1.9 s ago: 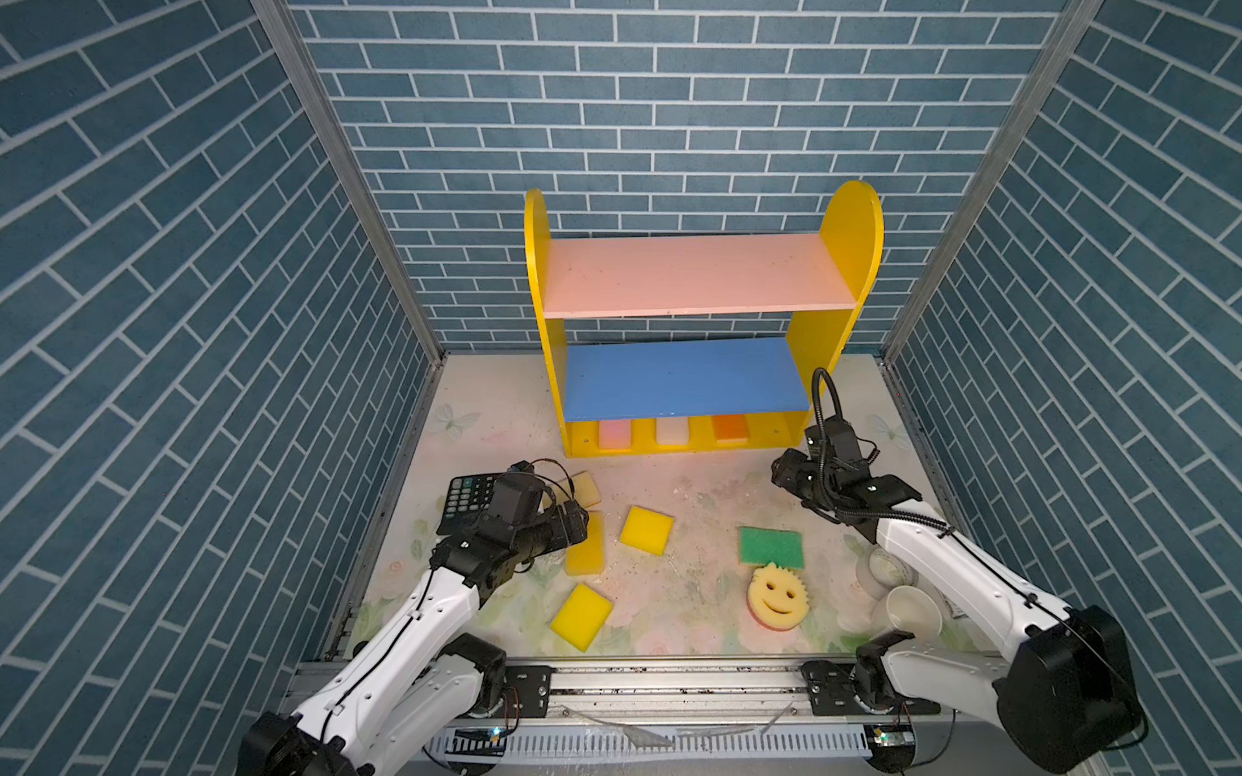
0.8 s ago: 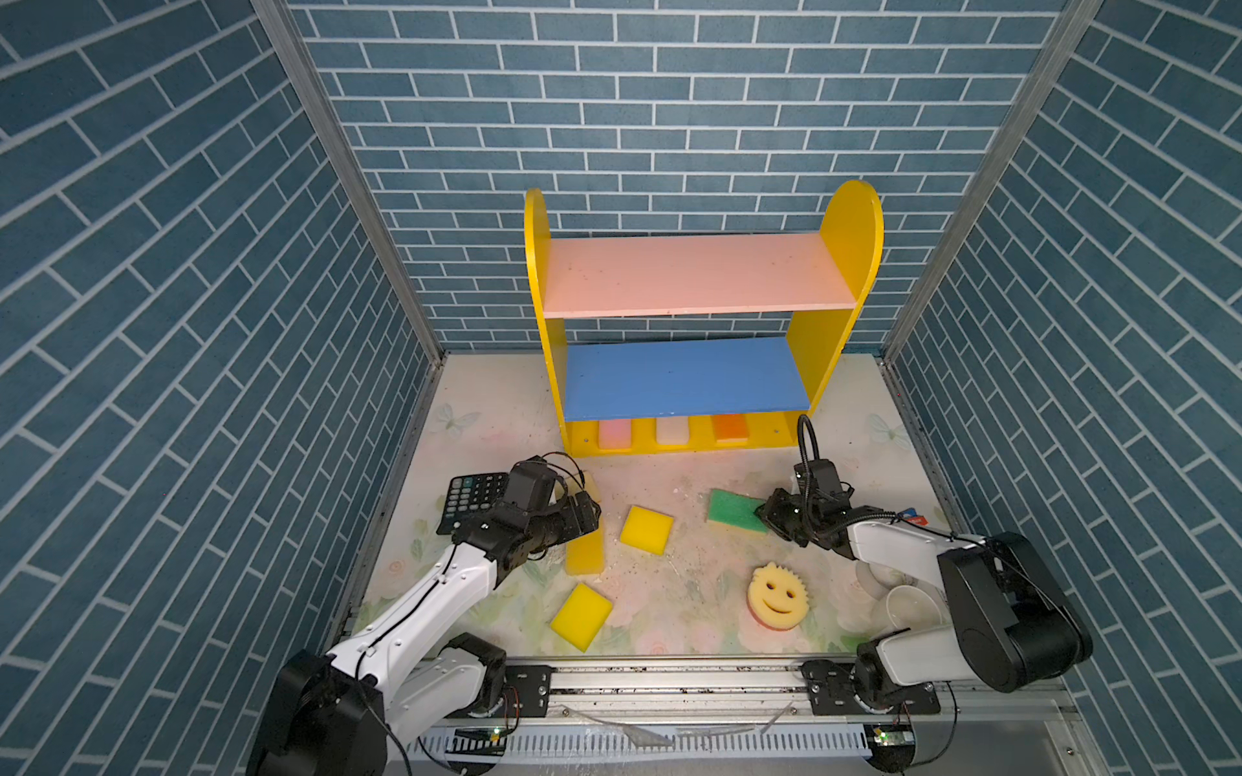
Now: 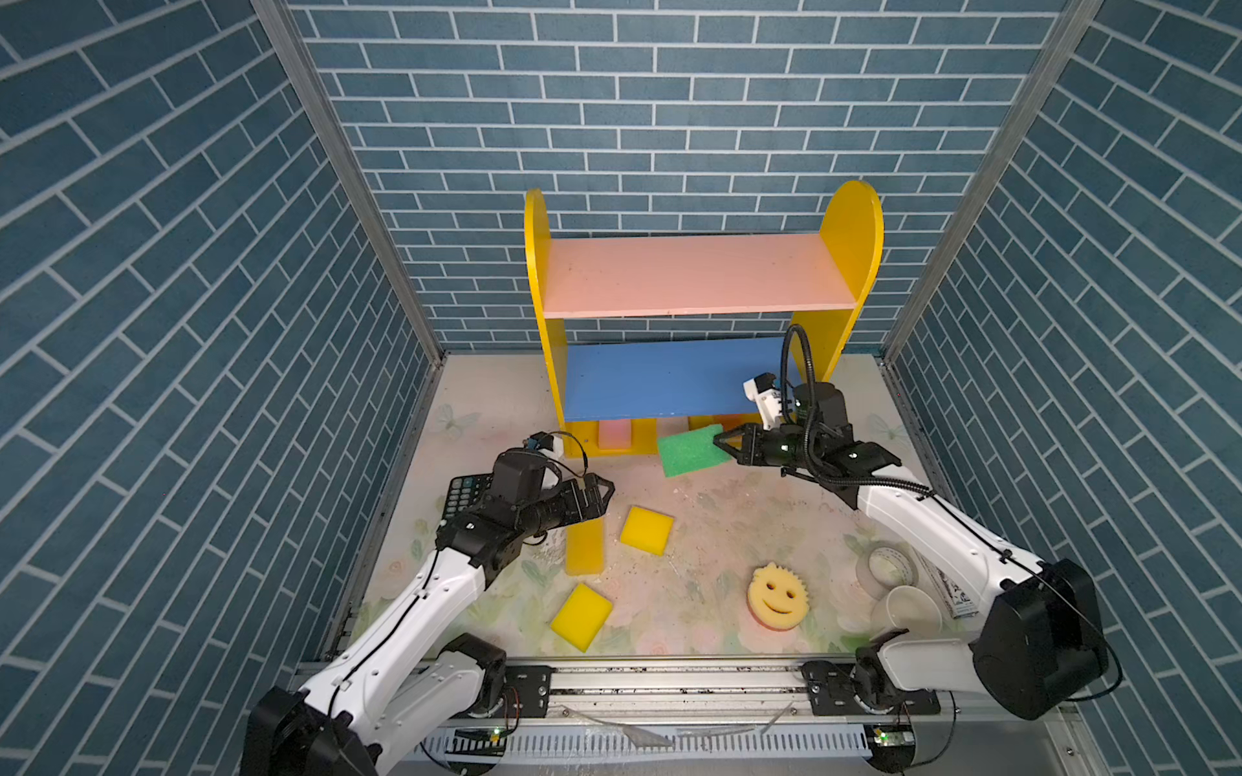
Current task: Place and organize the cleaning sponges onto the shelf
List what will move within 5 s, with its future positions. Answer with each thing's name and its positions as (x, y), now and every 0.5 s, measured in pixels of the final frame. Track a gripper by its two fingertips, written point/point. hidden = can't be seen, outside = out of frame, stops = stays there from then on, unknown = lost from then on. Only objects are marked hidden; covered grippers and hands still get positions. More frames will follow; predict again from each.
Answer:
green sponge: (693, 450) (637, 477) (611, 485) (592, 474) (566, 454) (551, 441) (548, 442) (546, 441) (573, 418) (613, 392) (613, 403)
robot's left gripper: (572, 497)/(613, 486) (564, 495)/(604, 489) (593, 489)/(607, 486) (584, 475)/(586, 475) (555, 450)/(557, 450) (551, 443)/(552, 442) (544, 445)/(546, 444) (547, 444)/(548, 443) (522, 458)/(558, 446) (486, 485)/(533, 469) (475, 495)/(524, 477)
robot's right gripper: (714, 441)/(715, 441) (651, 458)/(651, 458) (616, 465)/(617, 465) (624, 455)/(638, 450) (589, 456)/(602, 453) (561, 464)/(570, 461) (573, 470)/(581, 466) (548, 474)/(551, 471) (570, 456)/(570, 456) (615, 408)/(615, 408) (621, 426)/(621, 425)

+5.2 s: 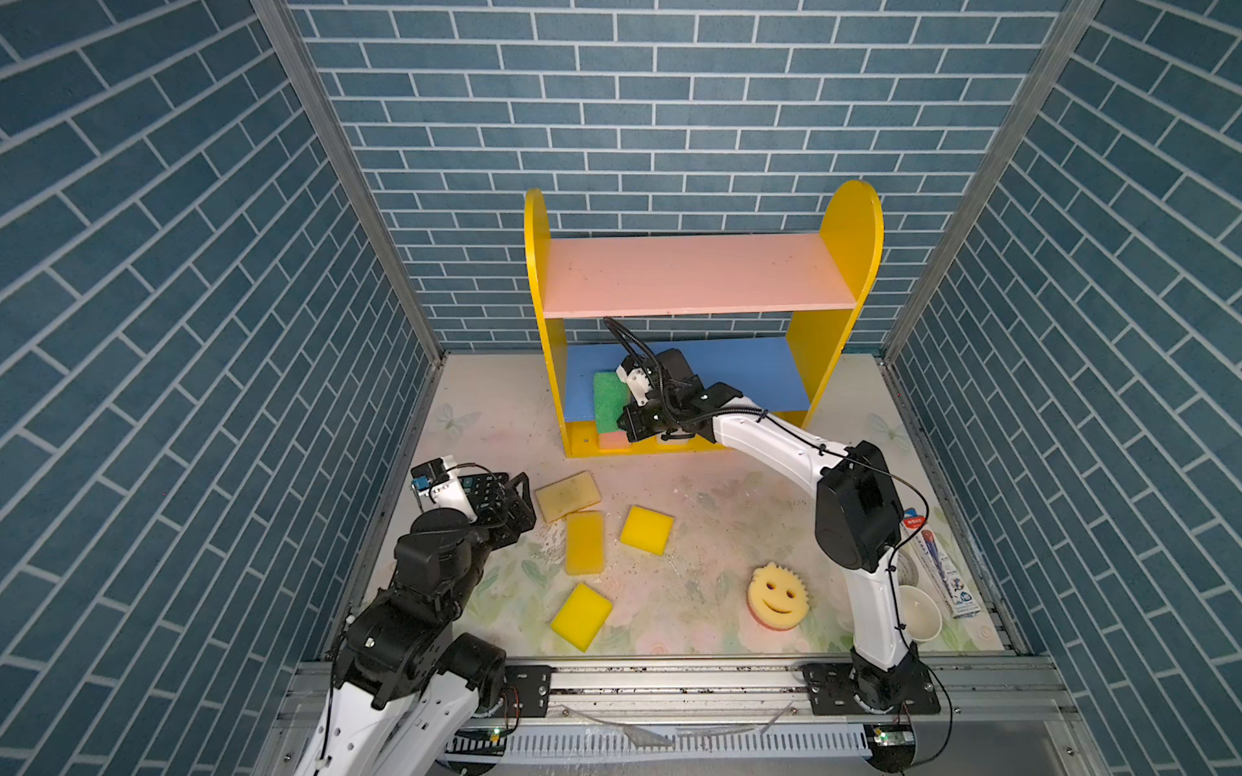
green sponge: (613, 402) (607, 388) (614, 367) (612, 375) stops
robot's right gripper: (620, 422)/(620, 422) (612, 409)/(613, 408) (619, 386)/(619, 386) (611, 400)/(612, 400) (610, 403)/(618, 403) (612, 397)/(626, 396) (612, 394)/(630, 393) (615, 396)/(625, 395) (614, 397)/(625, 395) (615, 395)/(626, 393) (620, 403)/(633, 400)

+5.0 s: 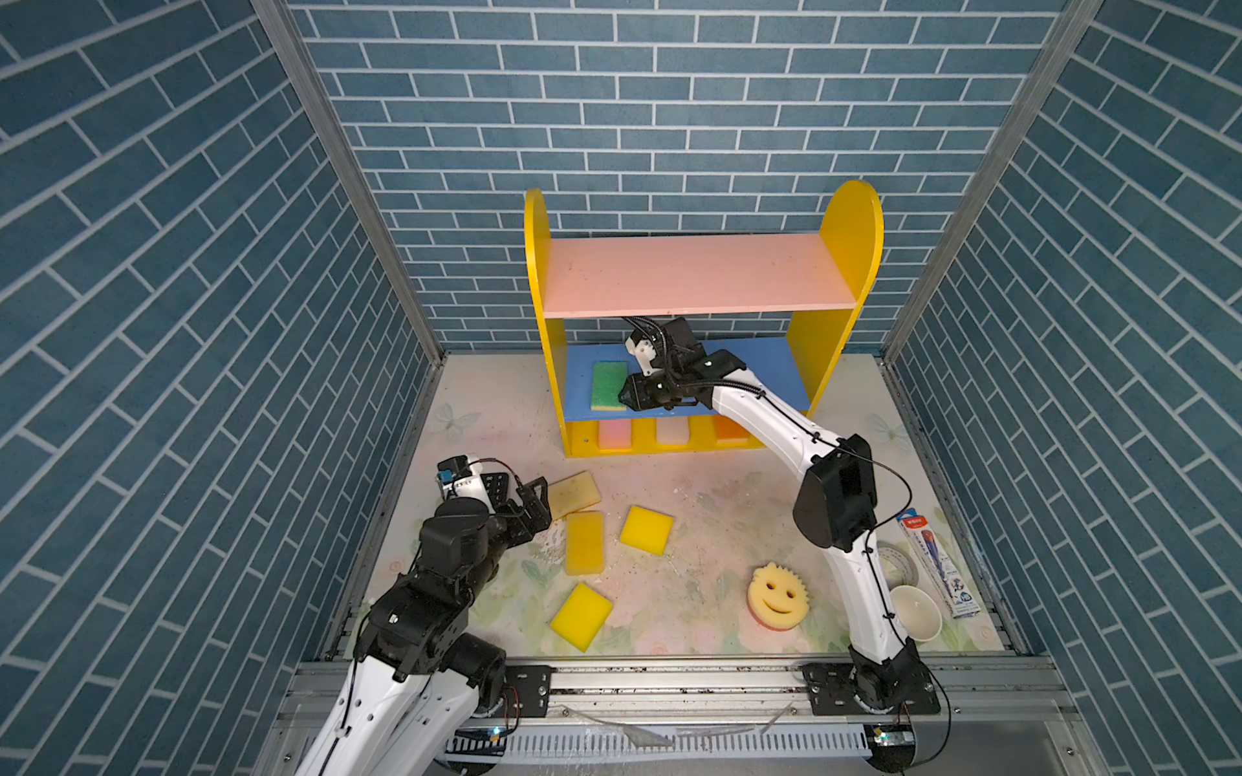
orange-yellow rectangular sponge: (586, 543) (586, 543) (586, 543) (586, 543) (586, 543) (588, 530) (591, 488) (587, 492) (589, 489) (611, 462) (659, 405)
robot's left gripper: (499, 498)/(545, 481) (508, 497)/(553, 481) (522, 503)/(565, 487) (535, 531)/(566, 520) (559, 552)/(580, 542) (577, 533)/(577, 532) (577, 494)/(577, 494) (571, 496)/(572, 496) (568, 493)/(569, 492) (567, 488)/(599, 473) (560, 485)/(593, 471)
robot's right gripper: (618, 399)/(631, 396) (658, 435)/(670, 433) (648, 492)/(665, 486) (628, 523)/(644, 514) (633, 503)/(650, 495) (635, 484)/(651, 479) (600, 479)/(615, 476) (584, 493)/(597, 492) (592, 493)/(594, 492) (626, 464)/(626, 464) (680, 400)/(680, 400)

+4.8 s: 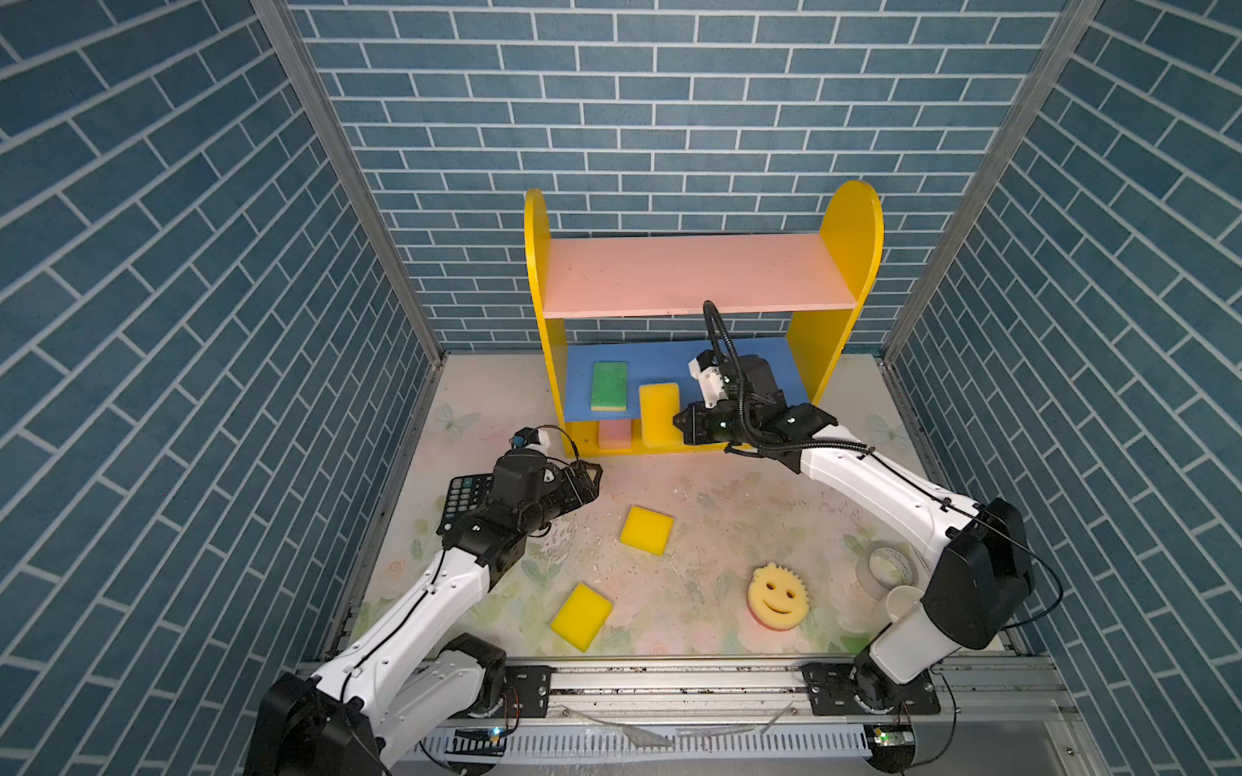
orange-yellow rectangular sponge: (660, 415) (659, 392) (664, 384) (673, 382) (671, 382) (670, 382) (670, 382) (669, 382) (667, 383) stops
robot's left gripper: (569, 483)/(601, 468) (534, 492)/(572, 478) (506, 511)/(549, 495) stops
robot's right gripper: (674, 421)/(674, 421) (674, 384)/(675, 384) (677, 389)/(677, 389) (688, 385)/(688, 385) (685, 383)/(685, 383) (683, 385)/(683, 385) (682, 385)/(687, 384) (680, 382)/(689, 381) (681, 382)/(694, 380) (665, 394)/(681, 391) (668, 386)/(668, 386)

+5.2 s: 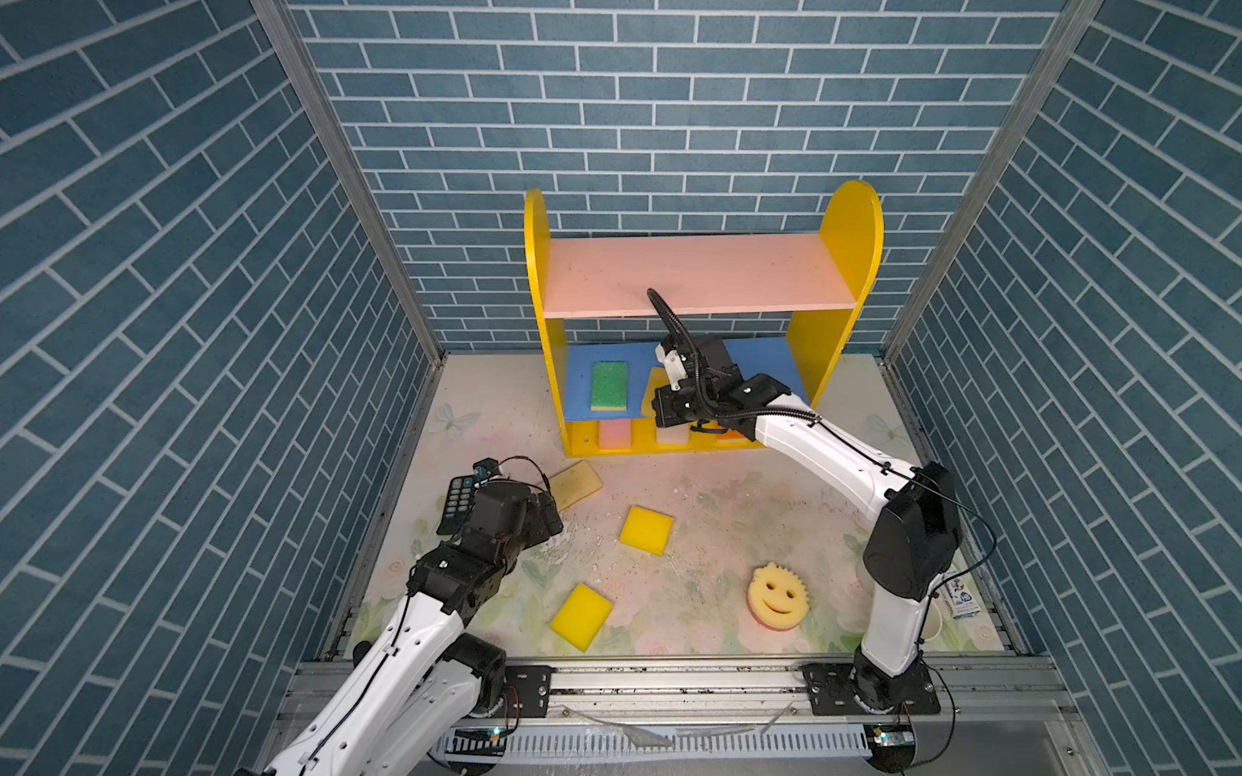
robot's right gripper: (655, 404)/(655, 404) (655, 416)/(655, 416) (666, 411)/(666, 411) (673, 403)/(673, 403) (677, 404)/(678, 404) (683, 403)/(683, 403) (704, 395)/(704, 395) (700, 396)/(701, 396) (695, 396)/(695, 396) stops

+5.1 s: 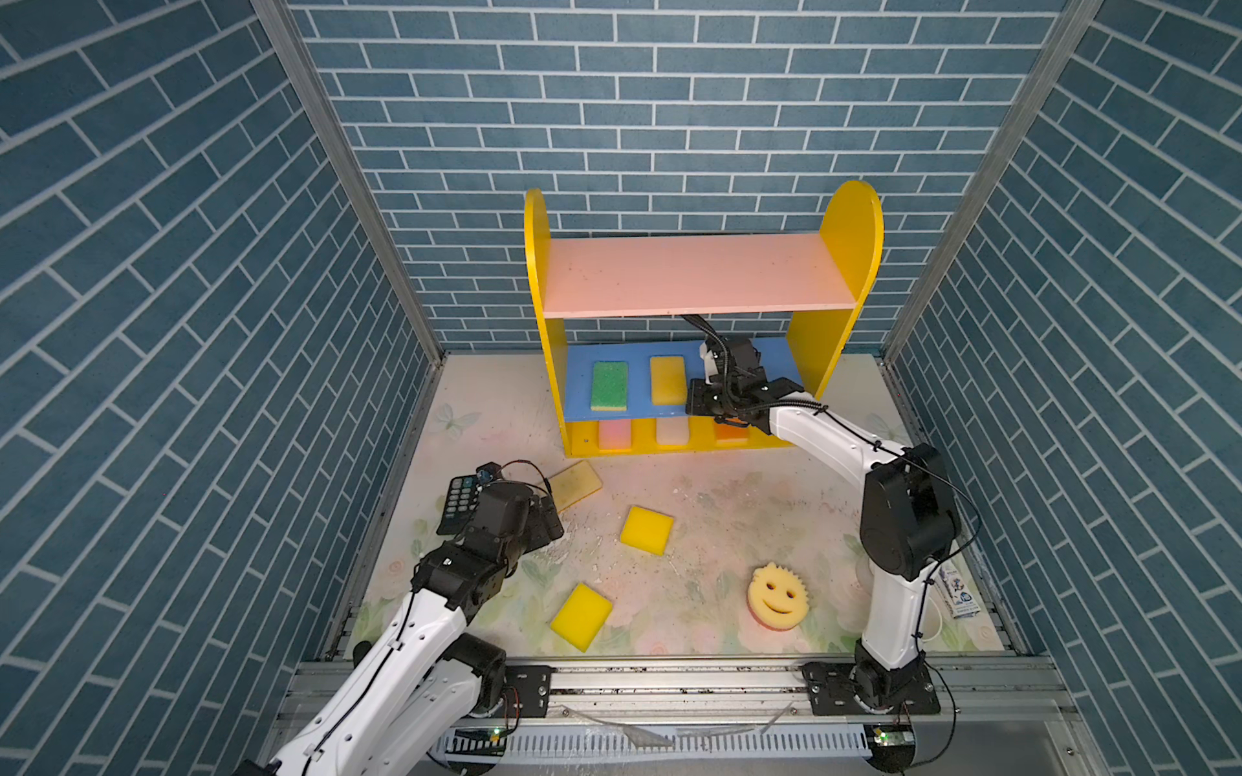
yellow square sponge: (646, 530) (646, 530) (646, 530) (646, 530) (645, 525) (691, 476) (755, 404) (740, 377) (736, 378) (729, 381) (726, 382)
robot's left gripper: (509, 525)/(554, 507) (509, 530)/(554, 513) (526, 530)/(569, 514) (533, 527)/(574, 510) (535, 530)/(575, 513) (537, 530)/(578, 514) (538, 525)/(578, 508) (524, 533)/(566, 514) stops
robot's right gripper: (687, 398)/(687, 398) (703, 412)/(709, 412) (655, 486)/(673, 477) (649, 525)/(671, 512) (652, 524)/(666, 519) (685, 504)/(685, 504) (764, 410)/(765, 410) (748, 383)/(748, 383) (744, 385)/(744, 385) (736, 387)/(742, 393) (734, 383)/(744, 395)

